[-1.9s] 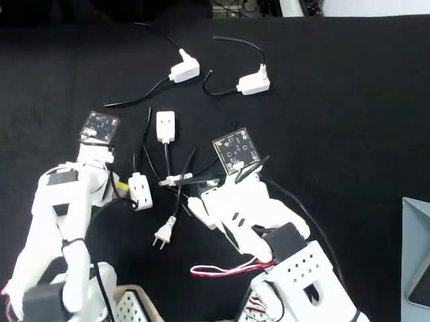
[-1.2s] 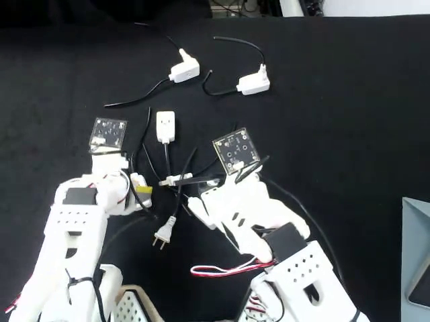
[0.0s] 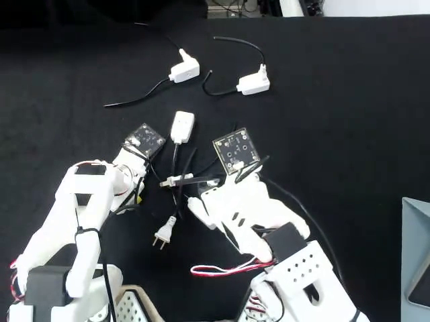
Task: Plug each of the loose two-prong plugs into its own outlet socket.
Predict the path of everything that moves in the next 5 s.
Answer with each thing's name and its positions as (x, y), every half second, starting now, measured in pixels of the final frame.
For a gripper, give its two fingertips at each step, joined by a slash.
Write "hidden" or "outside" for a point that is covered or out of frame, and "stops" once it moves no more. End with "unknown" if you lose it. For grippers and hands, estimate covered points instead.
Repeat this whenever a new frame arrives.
white two-prong plug with black cord: (213, 182) (213, 182) (198, 193) hidden hidden hidden hidden hidden hidden hidden hidden
left gripper: (140, 201)/(120, 182) (144, 193)/(117, 176) (93, 167)/(60, 168) (54, 193)/(28, 207) (61, 200)/(35, 215) (60, 198)/(35, 213) (60, 198)/(35, 213) (60, 198)/(35, 213) (60, 198)/(35, 214) (64, 199)/(38, 214) (73, 196)/(44, 208)
right gripper: (209, 176)/(205, 188) (209, 176)/(205, 188) (192, 187)/(188, 199) (146, 195)/(142, 205) (123, 193)/(118, 203) (122, 193)/(116, 203) (117, 191)/(112, 202) (122, 188)/(116, 199) (122, 188)/(116, 200) (123, 186)/(117, 200) (131, 179)/(122, 196)

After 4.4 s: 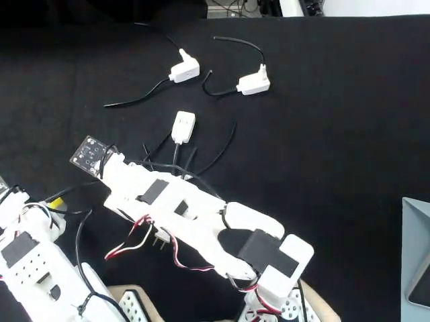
white outlet socket with black cord: hidden hidden (128, 188) (130, 187) (131, 187) (131, 186) (130, 182) (117, 158) (117, 160) (112, 143) (108, 127)
left gripper: (62, 199)/(36, 215) (71, 197)/(42, 209) (80, 194)/(48, 204) (141, 200)/(102, 197) (146, 200)/(109, 194) (143, 201)/(112, 194) (139, 195)/(116, 186) (123, 166)/(105, 160) (124, 158)/(105, 154) (122, 144)/(101, 140) (120, 130)/(98, 126)
right gripper: (122, 188)/(116, 201) (129, 181)/(121, 197) (137, 174)/(126, 193) (259, 149)/(239, 156) (265, 151)/(246, 156) (262, 156)/(243, 161) (261, 157)/(242, 162) (261, 157)/(242, 162) (260, 158)/(241, 163) (258, 159)/(239, 164) (256, 160)/(237, 165)

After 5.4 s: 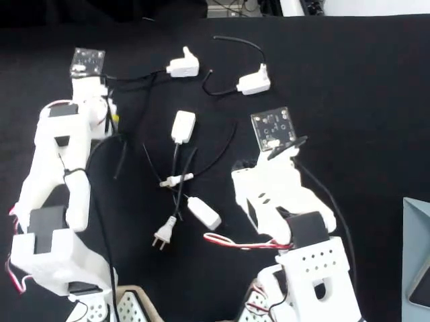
white outlet socket with black cord: (104, 114) (101, 107) (104, 102) (128, 107) (139, 110) hidden hidden hidden (147, 112) hidden hidden
white outlet socket with black cord: (183, 127) (183, 127) (183, 127) (183, 127) (183, 127) (183, 127) (180, 127) (178, 126) (175, 122) (171, 116) hidden
white two-prong plug with black cord: (109, 127) (105, 121) (108, 117) (130, 121) hidden hidden hidden hidden hidden hidden hidden
left gripper: (118, 119)/(95, 115) (114, 110)/(91, 107) (117, 104)/(93, 101) (148, 110)/(116, 103) (164, 114)/(126, 104) (186, 125)/(145, 113) (189, 126)/(153, 116) (193, 126)/(161, 118) (193, 122)/(164, 117) (188, 115)/(162, 111) (184, 97)/(160, 93)

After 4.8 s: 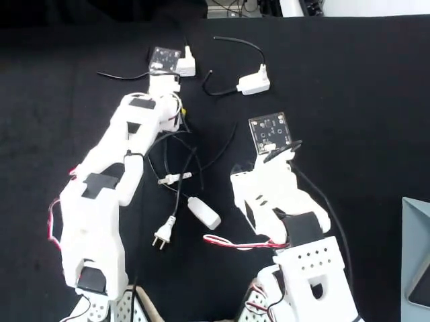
white outlet socket with black cord: (169, 116) hidden hidden hidden hidden hidden (150, 225) (150, 225) (149, 224) (140, 216) (120, 201)
left gripper: (185, 113)/(162, 109) (182, 78)/(157, 74) (171, 101)/(148, 93) (154, 157)/(135, 142) (137, 188)/(120, 173) (129, 191)/(111, 173) (134, 200)/(111, 177) (154, 218)/(130, 200) (167, 217)/(138, 206) (159, 213)/(136, 201) (140, 207)/(116, 188)

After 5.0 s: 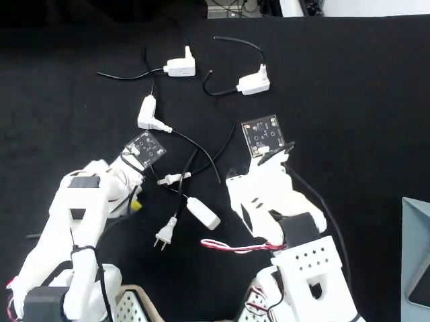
white outlet socket with black cord: (120, 201) (125, 194) stops
white outlet socket with black cord: (204, 213) (204, 213) (204, 213) (204, 213) (204, 213) (204, 213) (204, 213) (200, 217) (196, 221) stops
white two-prong plug with black cord: (174, 178) (174, 178) (174, 178) hidden hidden (174, 178) (174, 178) (180, 178) (187, 178) (193, 171) (200, 152)
white two-prong plug with black cord: (166, 232) (166, 232) (166, 232) (166, 232) (166, 232) (166, 232) (166, 232) (165, 232) (164, 233) (163, 230) (159, 223)
left gripper: (140, 207)/(116, 188) (127, 174)/(97, 162) (112, 170)/(81, 172) (92, 171)/(63, 180) (85, 172)/(58, 182) stops
right gripper: (247, 167)/(230, 173) (249, 167)/(231, 171) (220, 169)/(199, 169) (196, 172)/(175, 169) (188, 177)/(168, 173) (185, 174)/(167, 170) (183, 176)/(171, 173) (188, 175)/(176, 172) (194, 174)/(182, 171) (200, 167)/(188, 165) (207, 149)/(195, 151)

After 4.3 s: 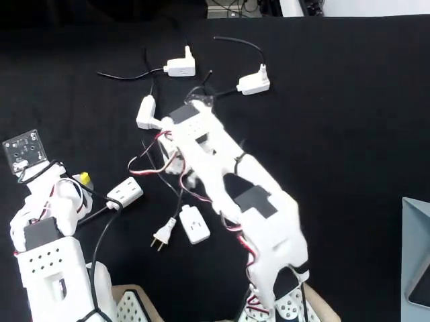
white two-prong plug with black cord: (191, 178) (197, 159) (204, 140) (210, 121) hidden hidden hidden hidden (153, 186) hidden hidden
white two-prong plug with black cord: (164, 233) (161, 226) (157, 219) (154, 213) (156, 214) (159, 216) stops
left gripper: (86, 172)/(58, 183) (86, 172)/(58, 183) (86, 172)/(58, 183) (86, 172)/(58, 183) (99, 159)/(69, 168) (112, 146)/(79, 153) (142, 139)/(104, 143) (150, 168)/(123, 151) (122, 162)/(93, 155) (90, 160)/(58, 166) (76, 171)/(46, 180)
right gripper: (197, 174)/(185, 170) (204, 156)/(192, 156) (211, 139)/(198, 142) (218, 121)/(205, 128) (192, 148)/(182, 157) (166, 174)/(160, 186) (156, 185)/(150, 196) (156, 189)/(150, 199) (153, 184)/(147, 196) (144, 180)/(138, 191) (136, 180)/(128, 189)

